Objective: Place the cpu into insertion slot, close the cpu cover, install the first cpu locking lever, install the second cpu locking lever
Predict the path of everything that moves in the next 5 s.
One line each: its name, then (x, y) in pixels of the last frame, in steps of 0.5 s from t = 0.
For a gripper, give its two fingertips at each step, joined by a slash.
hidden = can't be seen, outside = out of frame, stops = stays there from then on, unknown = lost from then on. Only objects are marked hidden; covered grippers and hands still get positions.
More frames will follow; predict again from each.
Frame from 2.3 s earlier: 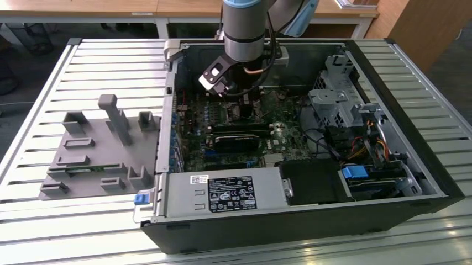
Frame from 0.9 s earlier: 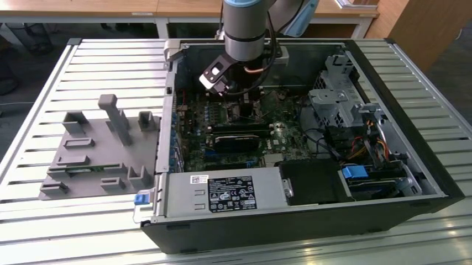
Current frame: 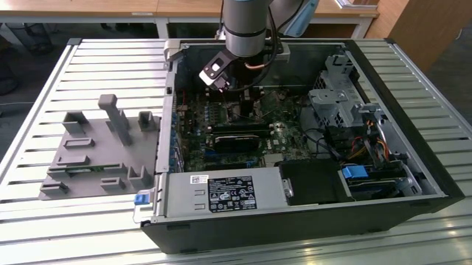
gripper: (244, 121)/(242, 107) (245, 120)/(243, 106) (245, 117)/(244, 110) (245, 115)/(245, 113) (245, 114)/(245, 114) (245, 113)/(245, 113) (245, 113)/(245, 113) (245, 112)/(245, 112) (245, 111)/(245, 110) (246, 108)/(246, 108) (246, 104)/(246, 104)

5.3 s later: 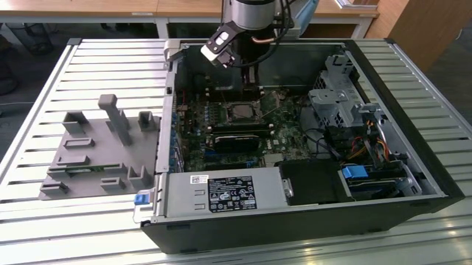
gripper: (247, 100)/(246, 100) (247, 97)/(247, 97) (247, 99)/(247, 99) (250, 100)/(250, 100) (255, 100)/(255, 100) (260, 100)/(260, 100) (262, 100)/(262, 100) (264, 100)/(264, 100) (268, 100)/(268, 100) (271, 100)/(271, 100) (274, 100)/(274, 100)

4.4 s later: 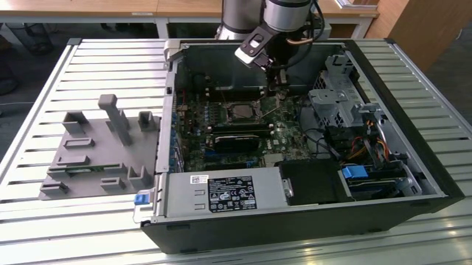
gripper: (271, 100)/(271, 100) (273, 100)/(273, 100) (275, 100)/(275, 100) (277, 100)/(277, 100) (279, 100)/(279, 100) (280, 100)/(280, 100) (281, 100)/(281, 100) stops

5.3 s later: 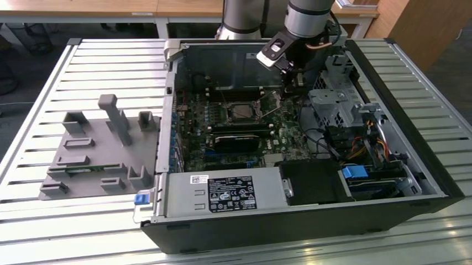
metal CPU cover: (268, 104) (268, 104) (268, 104) (268, 104) (267, 103) (264, 102) (260, 101) (256, 101) (248, 107) (243, 110) (243, 110)
gripper: (284, 101)/(284, 101) (285, 101)/(285, 101) (286, 102)/(286, 101) (286, 103)/(285, 103) (281, 103)/(280, 103) (273, 104)/(273, 103) (268, 103)/(268, 103) (259, 104)/(259, 104) (255, 106)/(255, 105) (252, 107)/(252, 107) (248, 108)/(248, 108)

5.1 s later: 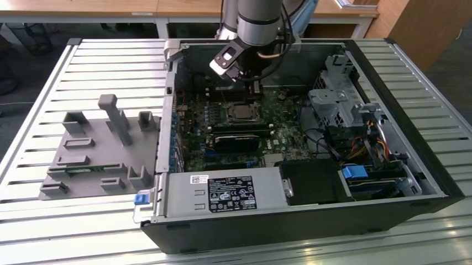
gripper: (247, 108)/(247, 108) (242, 110)/(242, 110) (241, 112)/(241, 112) (239, 113)/(239, 113) (237, 114)/(237, 114) (236, 115)/(236, 115) (237, 115)/(237, 115) (239, 115)/(239, 115) (239, 113)/(239, 112) stops

